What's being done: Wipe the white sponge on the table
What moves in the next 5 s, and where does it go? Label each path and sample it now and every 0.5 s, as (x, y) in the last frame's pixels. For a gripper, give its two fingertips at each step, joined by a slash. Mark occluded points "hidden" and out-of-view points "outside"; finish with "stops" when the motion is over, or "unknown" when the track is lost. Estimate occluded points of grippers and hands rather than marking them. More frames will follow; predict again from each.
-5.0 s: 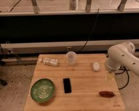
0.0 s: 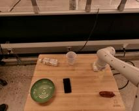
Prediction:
robot's right gripper: (100, 77)/(94, 65) (99, 77)/(94, 66) (97, 76)/(94, 69) (94, 74)/(94, 73) (91, 76)/(90, 75) (90, 75)/(89, 74) (89, 75)/(88, 74) (87, 76)/(86, 74) (85, 76)/(85, 75) (84, 78)/(83, 77) (84, 80)/(83, 79)

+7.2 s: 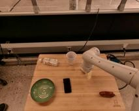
white sponge: (85, 69) (85, 69) (85, 69) (86, 69) (86, 69) (87, 72) (88, 74) (89, 76) (89, 77) (89, 78) (89, 79)
robot's right gripper: (88, 77)/(79, 67) (87, 74)/(78, 65) (88, 72)/(80, 63) (88, 70)/(83, 65) (87, 68)/(86, 68) (86, 71)/(86, 70) (89, 74)/(89, 73) (89, 75)/(88, 74) (89, 76)/(88, 76) (89, 77)/(88, 77) (90, 78)/(89, 78)

